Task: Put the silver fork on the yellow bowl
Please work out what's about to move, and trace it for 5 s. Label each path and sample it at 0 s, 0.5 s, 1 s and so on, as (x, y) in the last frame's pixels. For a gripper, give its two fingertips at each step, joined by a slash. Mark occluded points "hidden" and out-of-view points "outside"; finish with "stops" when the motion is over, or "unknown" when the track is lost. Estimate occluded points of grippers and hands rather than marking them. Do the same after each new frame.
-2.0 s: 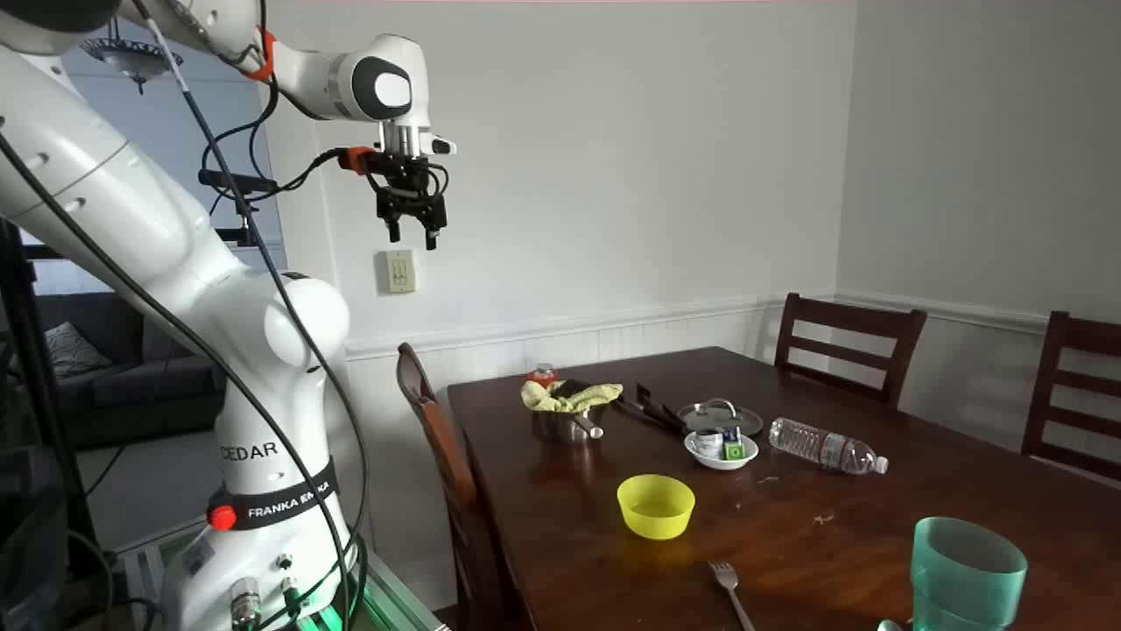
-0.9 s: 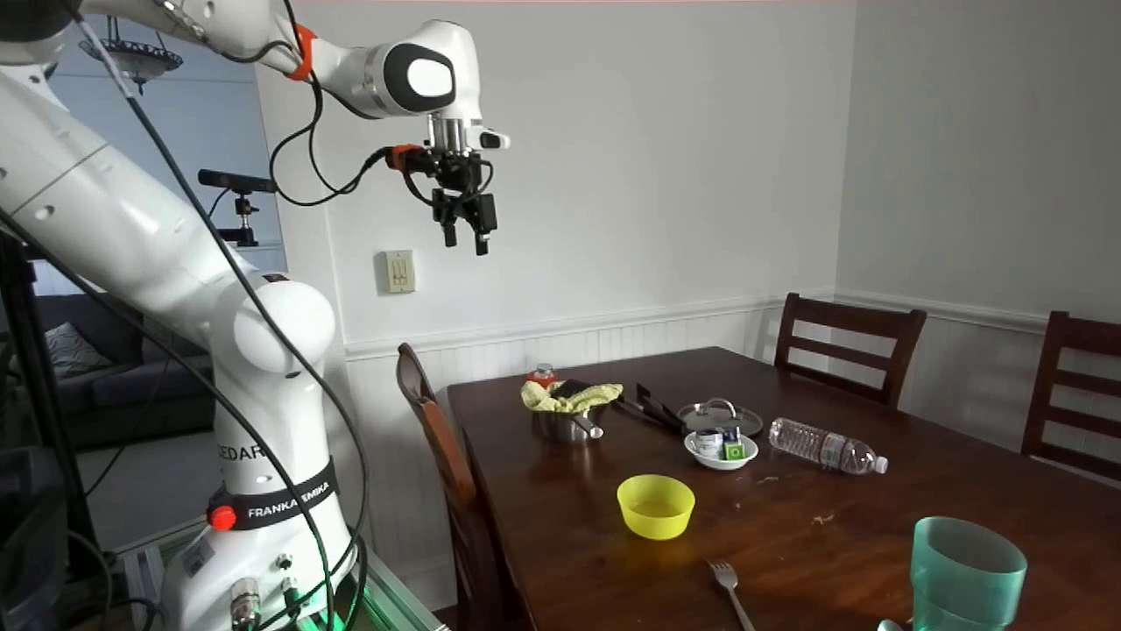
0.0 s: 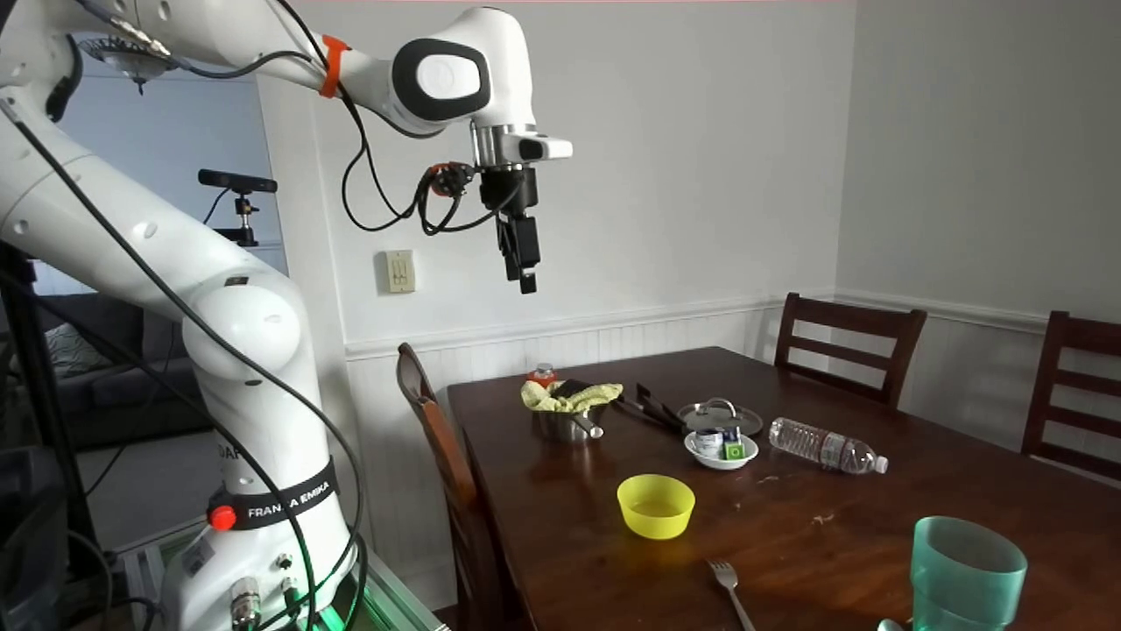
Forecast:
gripper: (531, 292)/(517, 281) (572, 338)/(572, 317) (625, 418)/(642, 384) (645, 459)/(674, 421) (657, 478)/(696, 441) (686, 535)/(739, 506) (697, 583)/(751, 560) (700, 584)/(752, 564) (709, 590)/(742, 577) (719, 586)/(736, 579) (716, 575)/(733, 569)

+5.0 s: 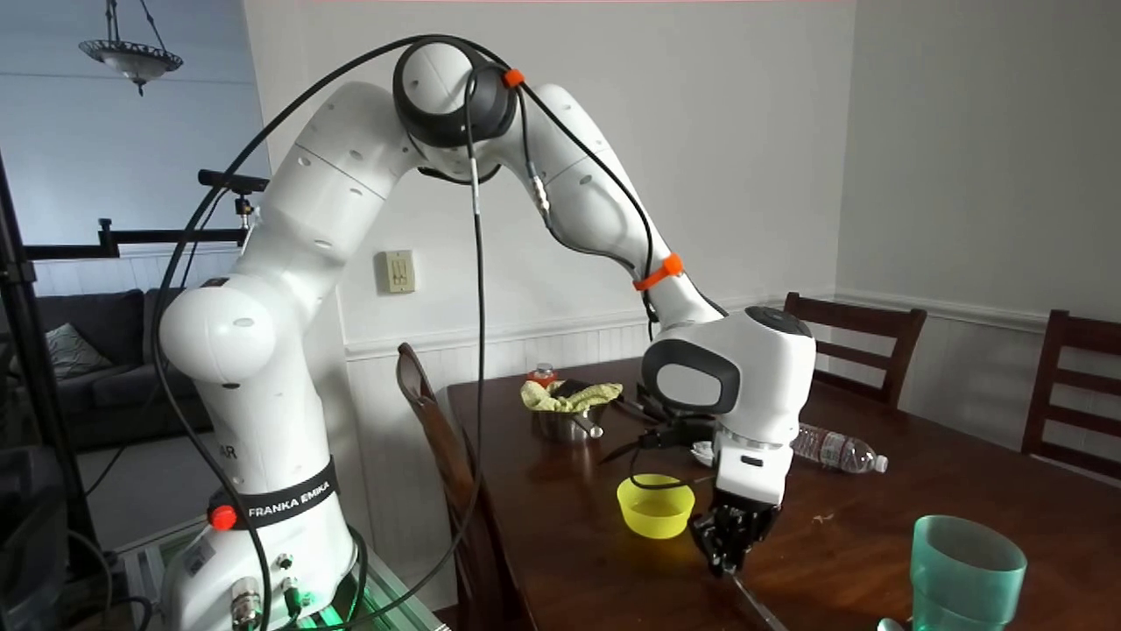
silver fork: (751, 599) (740, 540) (709, 529) (693, 533) (690, 540) (690, 540) (690, 540) (701, 552) stops
gripper: (716, 575)/(733, 569) (698, 514)/(712, 506) (667, 501)/(680, 493) (654, 503)/(667, 495) (651, 508)/(664, 500) (652, 506)/(665, 499) (652, 505)/(665, 498) (650, 507)/(667, 497) (646, 508)/(672, 494) (646, 501)/(686, 479) (671, 482)/(710, 459)

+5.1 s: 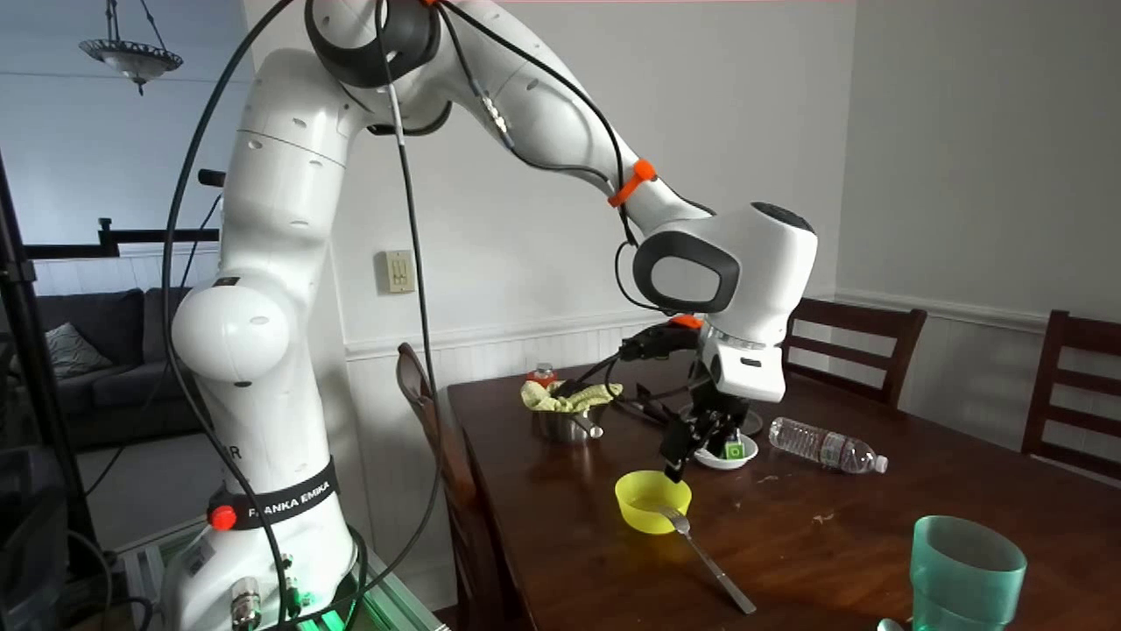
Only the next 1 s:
gripper: (673, 479)/(711, 457) (678, 459)/(712, 439) (670, 451)/(704, 431)

